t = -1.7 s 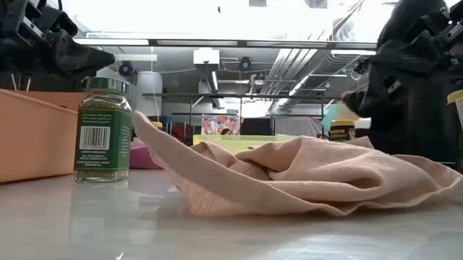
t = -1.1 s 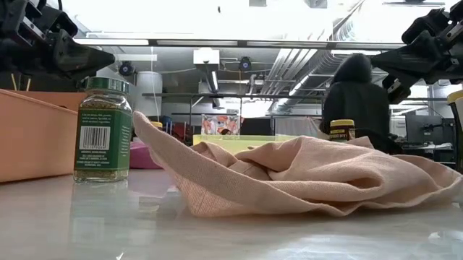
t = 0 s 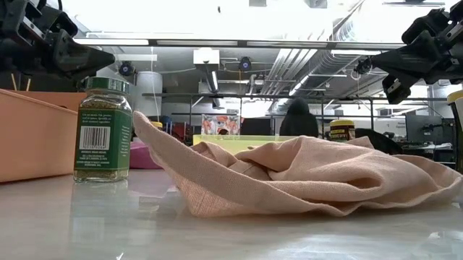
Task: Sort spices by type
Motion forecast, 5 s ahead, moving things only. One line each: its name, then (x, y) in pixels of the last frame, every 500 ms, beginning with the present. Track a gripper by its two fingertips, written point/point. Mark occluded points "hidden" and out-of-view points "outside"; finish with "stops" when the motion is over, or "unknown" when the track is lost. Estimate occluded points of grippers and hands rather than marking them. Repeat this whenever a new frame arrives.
dark spice jar with yellow lid: (342, 142) (342, 142) (342, 142) (342, 142) (342, 142) (342, 142) (342, 142) (349, 141) (342, 129) (301, 94) (280, 123)
robot's right gripper: (372, 65)/(372, 65) (372, 65)/(372, 65) (372, 65)/(372, 65) (356, 24)/(356, 25) (328, 88)/(336, 93) (323, 109)/(345, 111) (329, 124)/(350, 123) (338, 137)/(360, 137) (342, 136)/(354, 137) (286, 76)/(296, 81) (272, 122)/(279, 119)

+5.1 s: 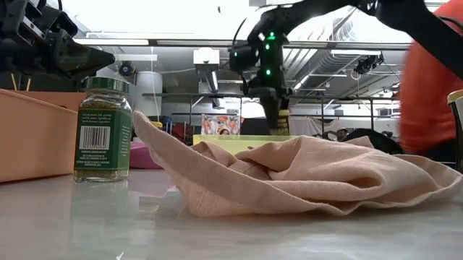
dark spice jar with yellow lid: (280, 129) (281, 135) (282, 140) stops
dark spice jar with yellow lid: (461, 134) (461, 134) (461, 134) (461, 134) (461, 134) (461, 134) (461, 134) (461, 135) (461, 137) (420, 133) (317, 121)
robot's right gripper: (274, 127)/(280, 125) (273, 131)/(282, 130) (270, 130)/(283, 129) (263, 98)/(273, 100) (324, 58)/(336, 66) (416, 67)/(452, 77) (443, 89)/outside (446, 113)/outside (453, 131)/outside (419, 79)/(439, 77) (259, 72)/(272, 78)

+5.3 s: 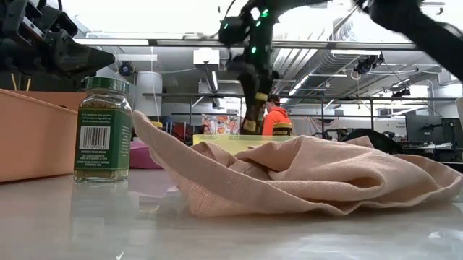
dark spice jar with yellow lid: (255, 114) (259, 136) (261, 141) stops
robot's left gripper: (115, 61)/(115, 61) (115, 61)/(115, 61) (115, 61)/(115, 61) (115, 61)/(115, 61) (115, 61)/(115, 61) (115, 43)/(115, 43) (125, 28)/(125, 28) (150, 61)/(158, 55) (144, 103)/(157, 100) (144, 121)/(154, 120) (146, 132)/(155, 131)
robot's right gripper: (251, 106)/(260, 106) (257, 135)/(266, 132) (257, 135)/(267, 132) (249, 129)/(264, 127) (239, 73)/(253, 80) (257, 57)/(267, 64) (319, 71)/(336, 85) (319, 62)/(333, 79) stops

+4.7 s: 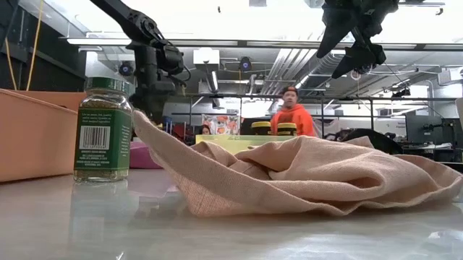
dark spice jar with yellow lid: (153, 141) hidden hidden (211, 77) (224, 109) (228, 122) (230, 127) (232, 134) (233, 140) stops
robot's left gripper: (147, 125)/(157, 123) (146, 137)/(155, 135) (145, 136)/(151, 135) (195, 78)/(199, 75) (221, 108)/(222, 108) (224, 120)/(227, 122) (229, 119)/(233, 120) (229, 124)/(235, 125) (234, 110)/(240, 110) (238, 85)/(245, 70) (251, 37)/(258, 17)
robot's right gripper: (319, 61)/(333, 78) (318, 61)/(332, 79) (318, 61)/(332, 79) (317, 63)/(332, 79) (316, 62)/(332, 79) (314, 60)/(330, 78) (314, 60)/(330, 78) (314, 60)/(330, 78) (314, 60)/(330, 78) (338, 85)/(359, 95) (371, 137)/(395, 138)

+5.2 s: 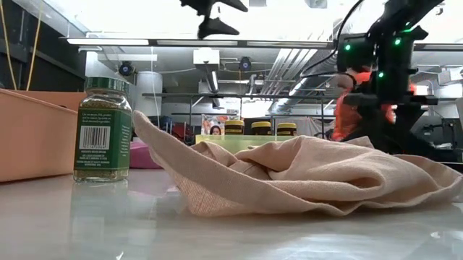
brown and orange food packet: hidden hidden hidden hidden hidden hidden (295, 51) (260, 10) hidden hidden hidden
robot's left gripper: (236, 35)/(245, 15) (190, 23)/outside (186, 21)/outside (186, 22)/outside (186, 22)/outside (184, 29)/(193, 5) (228, 21)/outside outside outside outside (228, 1)/(228, 2)
robot's right gripper: (371, 142)/(395, 141) (367, 159)/(389, 155) (353, 156)/(375, 157) (356, 156)/(379, 157) (361, 166)/(383, 165) (374, 157)/(375, 157) (286, 17)/(286, 19) outside outside outside outside

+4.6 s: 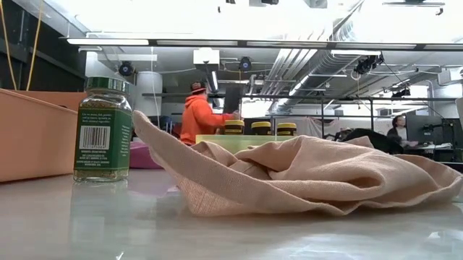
brown and orange food packet: hidden hidden (97, 40) (79, 35) (48, 28) (16, 49) (32, 76) (23, 93) (29, 88) stops
robot's left gripper: outside (224, 5)/(224, 5) (136, 51)/(136, 51) outside outside outside (12, 83)/(15, 80) (6, 92)/(23, 78) (26, 51)/(48, 24) (116, 31)/(127, 14) (124, 104)/(138, 103)

